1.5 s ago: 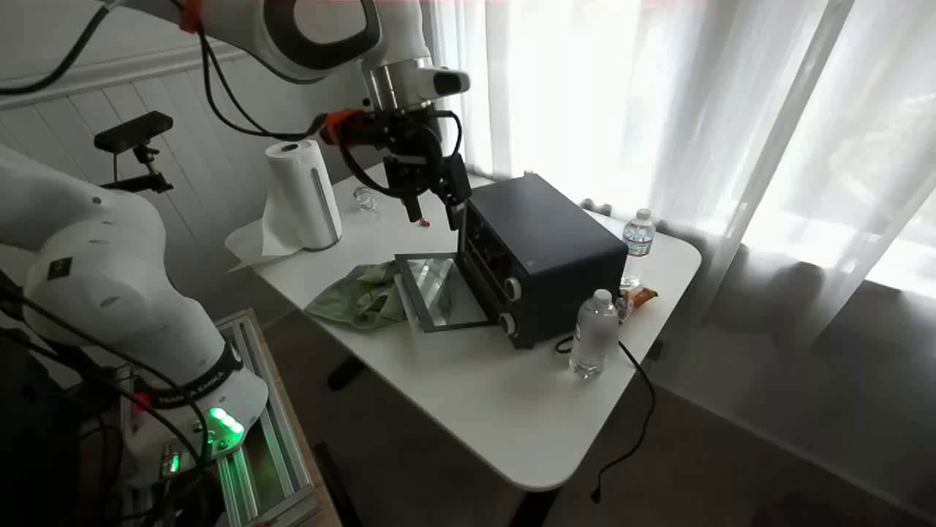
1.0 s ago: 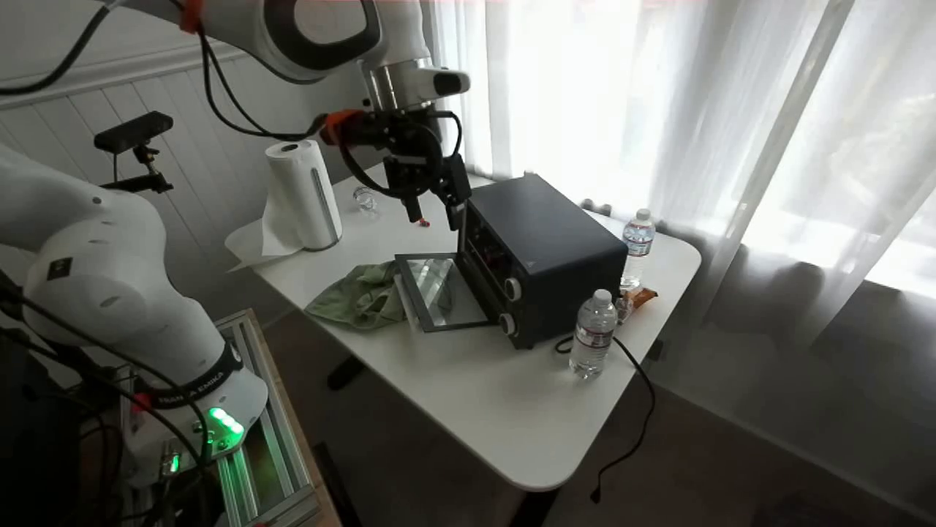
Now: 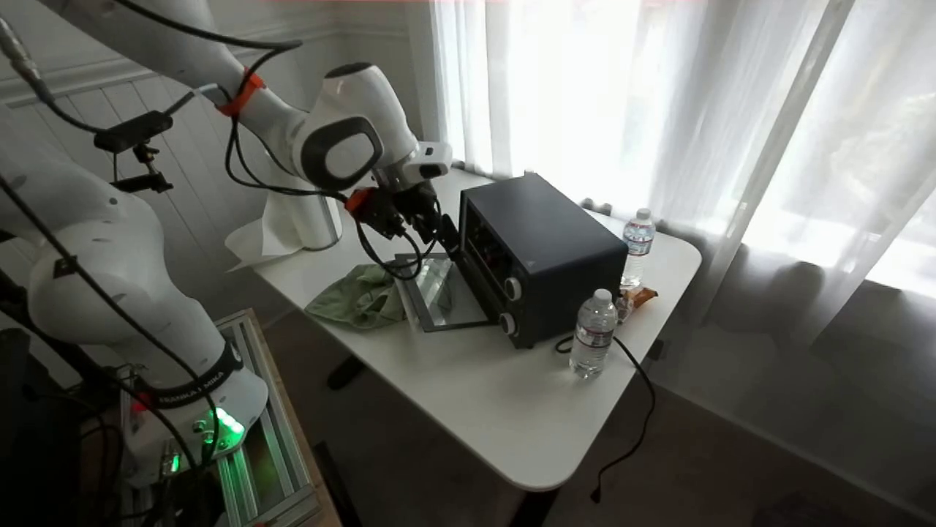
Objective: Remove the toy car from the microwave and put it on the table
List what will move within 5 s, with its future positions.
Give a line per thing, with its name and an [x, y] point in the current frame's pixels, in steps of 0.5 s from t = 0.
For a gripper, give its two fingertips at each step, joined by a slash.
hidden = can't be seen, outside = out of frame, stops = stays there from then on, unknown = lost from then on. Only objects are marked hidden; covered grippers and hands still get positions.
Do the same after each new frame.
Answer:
gripper: [455, 257]/[430, 242] [471, 261]/[450, 242] [470, 259]/[450, 240] [472, 256]/[451, 237] [472, 262]/[451, 242] [482, 257]/[457, 239] [486, 272]/[458, 256] [485, 273]/[458, 258] [478, 276]/[451, 260] [482, 260]/[455, 245] [489, 253]/[462, 237]

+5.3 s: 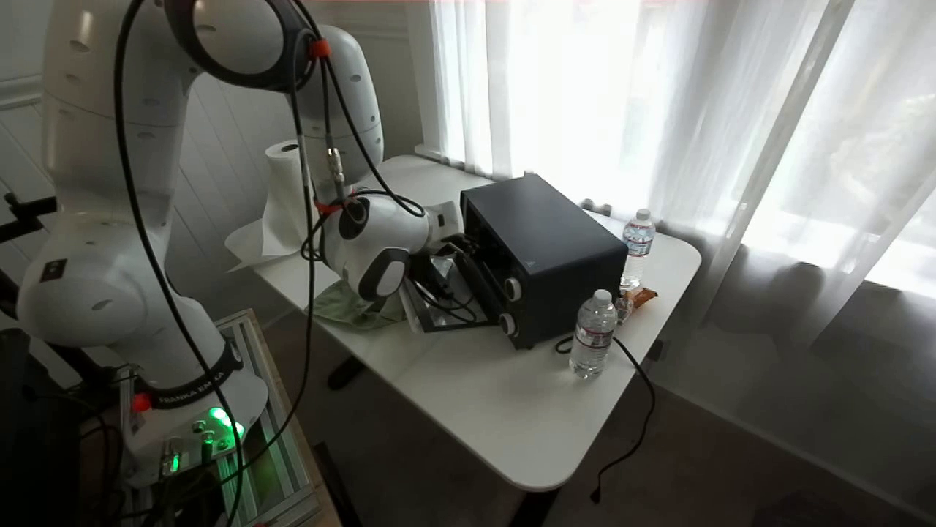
red toy car: [491, 259] hidden hidden hidden hidden [487, 253] [480, 258] [466, 258] [450, 248] [433, 243] [417, 238]
gripper: [493, 251]/[467, 235] [497, 251]/[473, 235] [499, 249]/[489, 241] [499, 249]/[492, 243] [492, 240]/[484, 234] [483, 239]/[475, 233] [463, 263]/[455, 257] [455, 258]/[448, 253] [443, 249]/[435, 245] [426, 240]/[418, 237] [408, 233]/[400, 231]

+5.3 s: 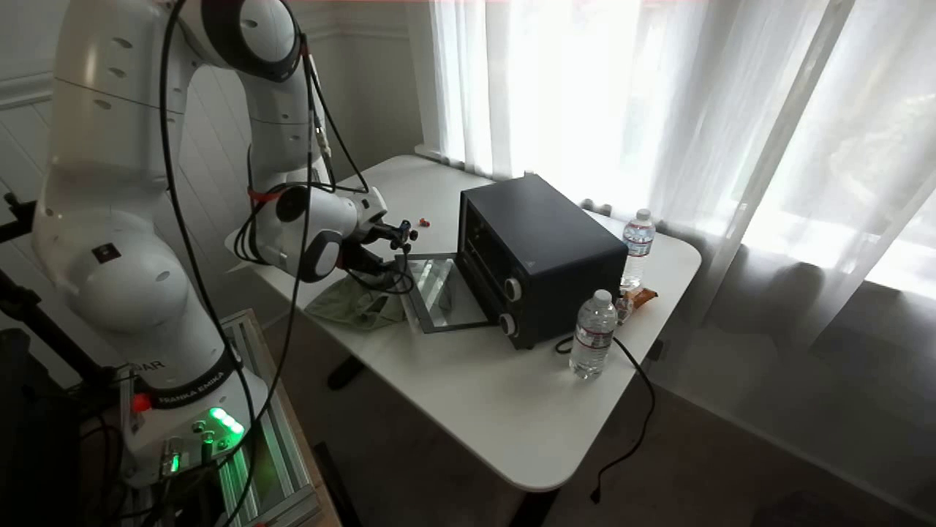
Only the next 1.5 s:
gripper: [402, 236]/[393, 235] [402, 242]/[384, 239] [401, 237]/[372, 234] [402, 215]/[374, 216]

